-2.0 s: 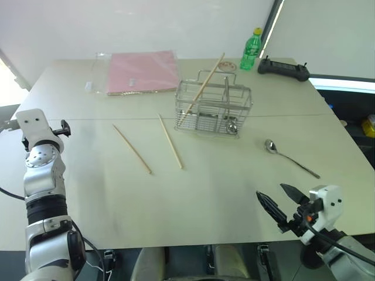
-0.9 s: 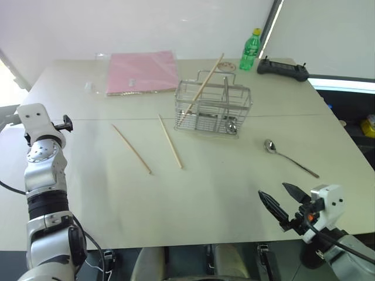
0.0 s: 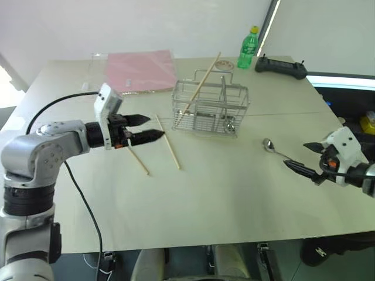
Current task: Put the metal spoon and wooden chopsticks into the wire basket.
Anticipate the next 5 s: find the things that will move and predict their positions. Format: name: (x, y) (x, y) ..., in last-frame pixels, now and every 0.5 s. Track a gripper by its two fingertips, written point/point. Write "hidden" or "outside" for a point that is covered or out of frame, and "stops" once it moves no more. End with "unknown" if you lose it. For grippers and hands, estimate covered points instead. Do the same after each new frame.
metal spoon: (290, 158) (290, 158) (290, 158) (282, 164) (265, 140) (255, 61) (243, 58) (232, 86) (225, 102) stops
left gripper: (151, 119)/(165, 133) (173, 124)/(183, 146) (172, 128)/(182, 152) (173, 125)/(182, 150) (169, 115)/(179, 139) (169, 102)/(181, 125) (168, 99)/(181, 121) (167, 96)/(180, 118) (161, 93)/(176, 111) (134, 97)/(150, 100) (106, 122)/(127, 122)
right gripper: (283, 161)/(303, 145) (274, 157)/(290, 145) (267, 162)/(279, 152) (273, 160)/(276, 158) (257, 138)/(260, 134) (250, 59)/(253, 56) (242, 47)/(250, 46) (234, 59)/(251, 59) (236, 77)/(258, 74) (252, 144)/(265, 123) (249, 150)/(265, 131)

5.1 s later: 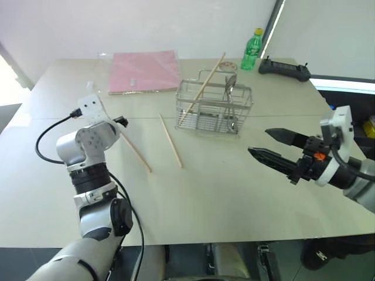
wooden chopstick: (132, 149) (132, 149) (133, 149) (130, 127) (131, 38) (184, 38) (201, 60) (192, 81) stops
left gripper: (101, 129)/(122, 128) (111, 132)/(130, 130) (118, 135)/(126, 133) (119, 108)/(123, 107) (120, 2)/(124, 1) (183, 0)/(187, 1) (197, 1)/(206, 2) (148, 23)/(173, 24) (134, 103)/(154, 104) (151, 119)/(167, 118) (157, 125)/(168, 125)
right gripper: (248, 149)/(265, 131) (247, 148)/(265, 133) (251, 144)/(271, 131) (251, 144)/(271, 131) (252, 148)/(272, 136) (255, 149)/(277, 138) (260, 145)/(282, 137) (260, 146)/(282, 138) (247, 170)/(266, 155) (239, 181)/(258, 162) (240, 178)/(260, 161)

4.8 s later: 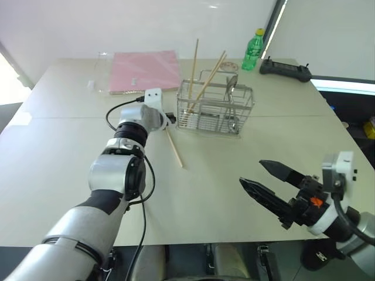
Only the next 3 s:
wooden chopstick: (192, 81) (192, 81) (192, 81) (193, 81) (196, 81) (199, 80) (200, 82)
wooden chopstick: (171, 142) (165, 142) (133, 89) (126, 32) (151, 50) (176, 69) (187, 81)
left gripper: (155, 125)/(170, 124) (160, 126)/(166, 126) (123, 67)/(127, 67) (110, 0)/(116, 0) (142, 0)/(158, 0) (174, 0)/(201, 0) (187, 0)/(222, 0)
right gripper: (240, 179)/(259, 161) (241, 177)/(260, 160) (243, 175)/(262, 158) (245, 173)/(264, 156) (248, 170)/(268, 155) (251, 167)/(272, 154) (253, 166)/(274, 153)

